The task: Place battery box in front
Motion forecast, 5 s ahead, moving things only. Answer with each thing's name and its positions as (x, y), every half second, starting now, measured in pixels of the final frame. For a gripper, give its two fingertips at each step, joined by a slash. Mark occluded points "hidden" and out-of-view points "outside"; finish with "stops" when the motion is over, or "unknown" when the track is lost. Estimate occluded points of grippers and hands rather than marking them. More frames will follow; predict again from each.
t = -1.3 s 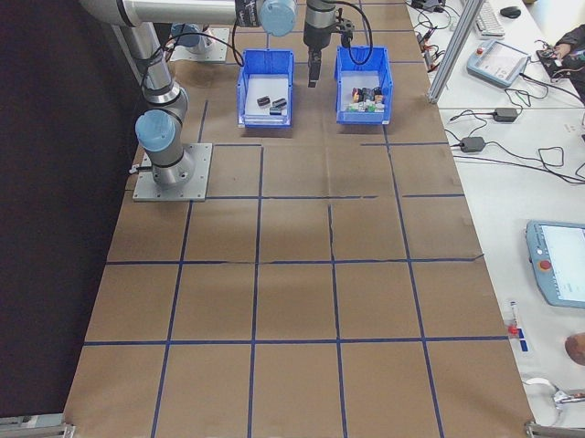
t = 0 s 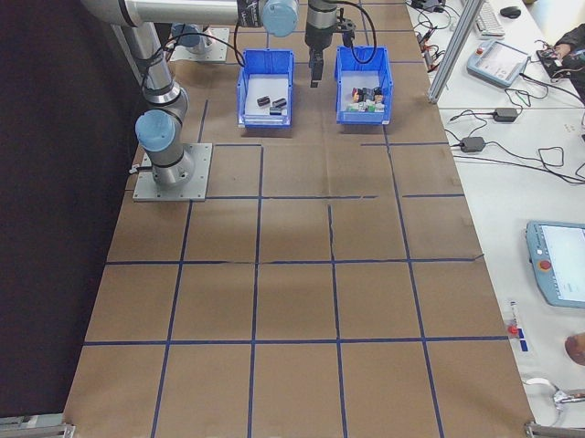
blue bin with colored buttons: (363, 85) (363, 85) (363, 85) (363, 85) (363, 85) (363, 85) (363, 85) (363, 85) (364, 86) (366, 97) (370, 117)
robot's left gripper: outside outside outside outside outside/(288, 7) (243, 22)/(264, 29) (235, 47)/(257, 52) (231, 59)/(253, 63) (235, 67)/(257, 71) (238, 75)/(253, 78) (246, 79)/(246, 79)
robot's right gripper: (312, 69)/(314, 87) (326, 62)/(334, 80) (341, 51)/(359, 64) (341, 41)/(365, 48) (331, 42)/(354, 44) (324, 51)/(346, 51) (329, 70)/(351, 71) (337, 76)/(344, 76) (339, 72)/(339, 72) (347, 76)/(347, 76) (356, 92)/(356, 92)

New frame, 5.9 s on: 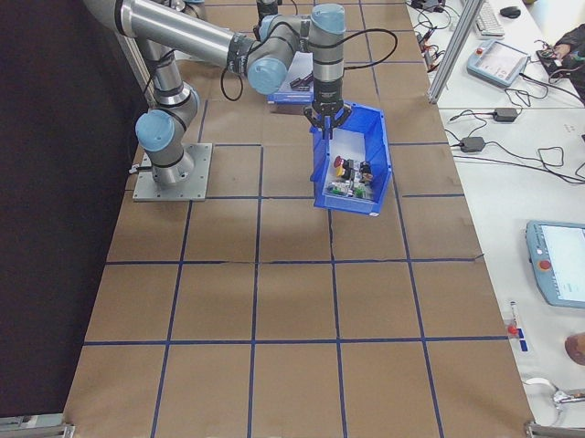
blue bin with batteries: (295, 67) (326, 55) (353, 53) (370, 70) (374, 79) (372, 82) (369, 85) stops
blue bin with colored buttons: (351, 159) (338, 159) (324, 159) (308, 158) (298, 148) (290, 135) (283, 122) (282, 110) (285, 99) (285, 94) (281, 96)
robot's left gripper: (273, 53)/(273, 53) (298, 39)/(298, 39) (336, 46)/(336, 46) (349, 66)/(351, 65) (342, 74)/(358, 73) (345, 61)/(361, 58) (331, 22)/(354, 20) outside outside outside outside
robot's right gripper: (328, 138)/(328, 138) (311, 141)/(311, 141) (302, 141)/(302, 141) (286, 139)/(286, 139) (270, 133)/(270, 133) (265, 117)/(265, 117) (260, 103)/(260, 103) (264, 92)/(264, 92) (265, 80)/(265, 80) (266, 77)/(267, 77) (251, 77)/(273, 75)

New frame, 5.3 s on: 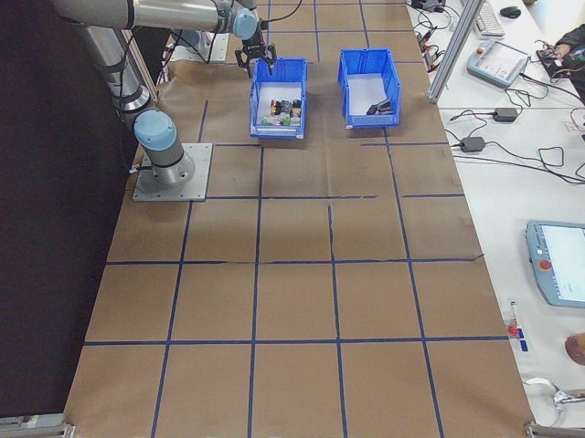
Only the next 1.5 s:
robot's right gripper: (250, 77)/(272, 74) (251, 69)/(274, 66) (274, 60)/(293, 63) (297, 49)/(307, 64)

